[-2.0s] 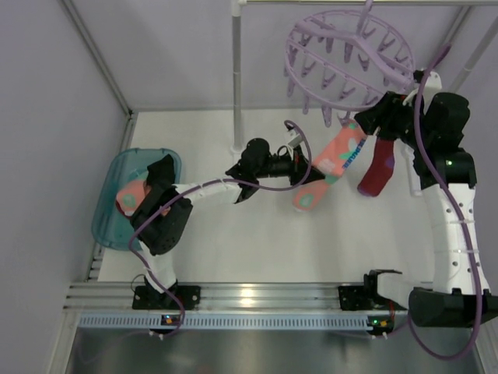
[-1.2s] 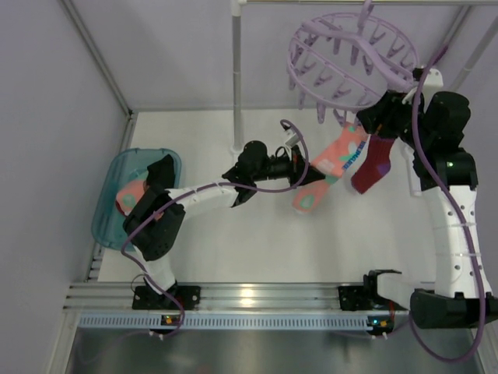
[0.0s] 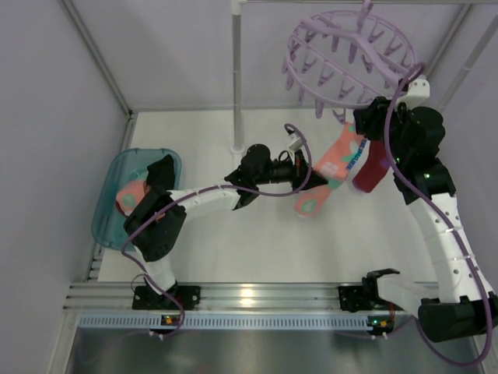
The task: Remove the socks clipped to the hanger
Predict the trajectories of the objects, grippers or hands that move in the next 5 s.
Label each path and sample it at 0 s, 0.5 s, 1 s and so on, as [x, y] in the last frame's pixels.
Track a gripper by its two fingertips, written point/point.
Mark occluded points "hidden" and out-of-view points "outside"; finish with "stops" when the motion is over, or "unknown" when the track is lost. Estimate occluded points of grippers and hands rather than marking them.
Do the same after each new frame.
pink patterned sock: [331, 169] [331, 170] [304, 169] [259, 164] [178, 171] [148, 197] [146, 201] [143, 201] stops
red and purple sock with orange cuff: [375, 160] [366, 150] [367, 150] [370, 148] [373, 156] [376, 150] [382, 144] [383, 146] [379, 138] [384, 138] [371, 137]
robot's left gripper: [328, 181]/[328, 181] [328, 182]/[328, 182] [323, 188]/[323, 188] [263, 153]/[263, 153] [160, 148]/[160, 148] [131, 175]/[131, 175] [134, 183]/[157, 167] [222, 149]/[251, 148] [273, 164]/[298, 171] [293, 173]/[316, 188] [311, 154]/[332, 172]
robot's right gripper: [356, 111]/[368, 111] [353, 111]/[362, 111] [356, 111]/[358, 111] [346, 110]/[377, 114] [358, 111]/[390, 117] [356, 115]/[388, 121] [359, 112]/[392, 119] [398, 103]/[429, 122] [415, 102]/[439, 123] [391, 102]/[414, 121] [373, 110]/[397, 126]

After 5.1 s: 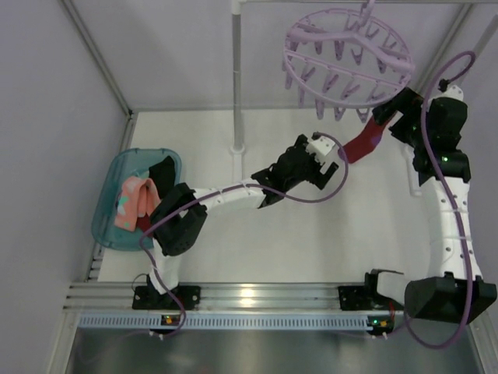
red and purple sock with orange cuff: [369, 136] [385, 151] [374, 140] [359, 141] [352, 143] [349, 153] [349, 158] [347, 157] [346, 158] stops
round purple clip hanger: [348, 61] [354, 66] [353, 62] [352, 64] [356, 68] [351, 61] [356, 65] [353, 61] [356, 64] [352, 61] [352, 60]
robot's left gripper: [312, 153]/[332, 171] [332, 152]/[353, 170] [372, 154]/[383, 167] [353, 162]/[353, 163] [349, 156]/[349, 156] [349, 176]/[349, 176] [350, 178]/[351, 178] [350, 181]/[350, 181] [349, 180]/[350, 181] [348, 184]/[348, 185] [347, 186]/[347, 186]
robot's right gripper: [374, 110]/[398, 125] [381, 119]/[407, 134] [391, 118]/[418, 134] [386, 118]/[414, 132] [371, 116]/[396, 124] [372, 108]/[392, 113] [358, 110]/[376, 111] [359, 107]/[372, 107] [359, 110]/[374, 109] [354, 109]/[370, 107] [352, 109]/[368, 107]

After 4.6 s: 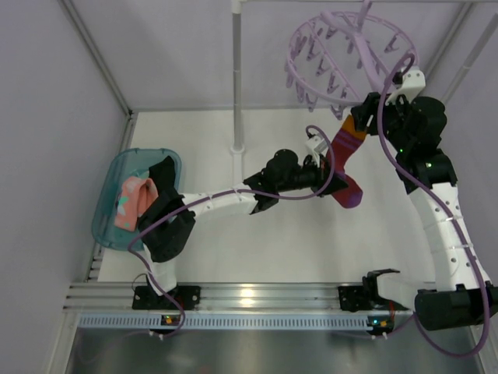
red and purple sock with orange cuff: [345, 161] [345, 161] [335, 180] [288, 172] [226, 160] [174, 171] [145, 181] [148, 190] [153, 198] stops
robot's left gripper: [348, 185]/[348, 185] [347, 185]/[347, 185] [342, 188]/[342, 188] [302, 168]/[302, 168] [236, 156]/[237, 156] [180, 160]/[181, 160] [138, 170]/[139, 169] [149, 180]/[149, 180] [168, 195]/[169, 194] [162, 200]/[174, 178] [157, 164]/[172, 143]
robot's right gripper: [352, 109]/[371, 107] [351, 110]/[367, 108] [356, 107]/[359, 106] [348, 109]/[370, 108] [350, 114]/[381, 116] [362, 121]/[394, 126] [358, 127]/[389, 132] [354, 127]/[383, 132] [354, 129]/[384, 133] [353, 127]/[383, 132] [346, 136]/[375, 143]

